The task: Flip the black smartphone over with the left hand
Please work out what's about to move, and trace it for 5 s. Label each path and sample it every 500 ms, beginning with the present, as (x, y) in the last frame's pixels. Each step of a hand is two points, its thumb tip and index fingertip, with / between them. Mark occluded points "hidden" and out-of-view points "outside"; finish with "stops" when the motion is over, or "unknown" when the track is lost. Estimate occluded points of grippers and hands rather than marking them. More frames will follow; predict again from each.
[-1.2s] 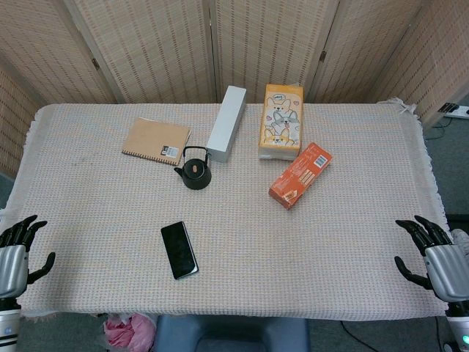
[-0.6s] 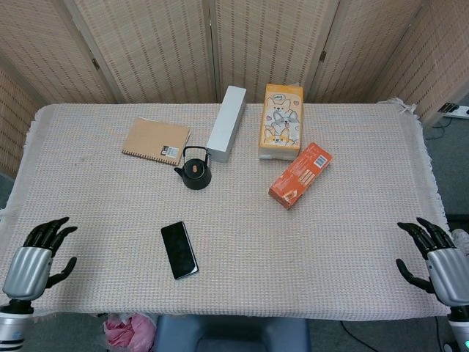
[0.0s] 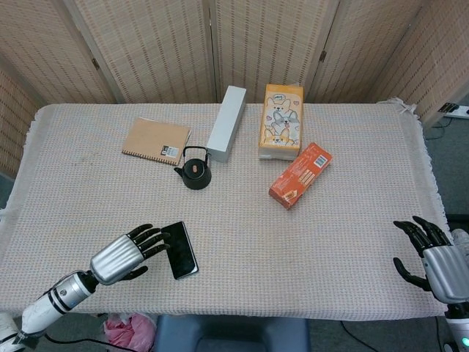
black smartphone with blue back: (180, 250) (180, 250) (180, 250) (180, 250) (180, 250) (181, 251) (186, 253) (188, 251) (186, 243) (184, 235) (174, 227)
left robot hand: (147, 268)/(169, 246) (175, 265)/(198, 255) (177, 267)/(201, 257) (174, 268)/(198, 259) (174, 269)/(201, 260) (175, 270)/(201, 260) (181, 274)/(205, 259) (186, 271)/(207, 248) (184, 259)/(201, 232) (178, 244)/(192, 218) (163, 230)/(158, 206)
right robot hand: (395, 258)/(394, 222) (397, 258)/(396, 223) (398, 259)/(396, 223) (397, 258)/(397, 222) (398, 258)/(397, 222) (400, 259)/(399, 224) stops

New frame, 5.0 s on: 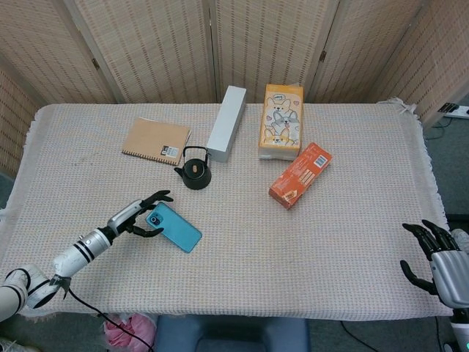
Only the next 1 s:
left robot hand: (163, 230)/(158, 206) (151, 212)/(148, 193) (124, 212)/(128, 180)

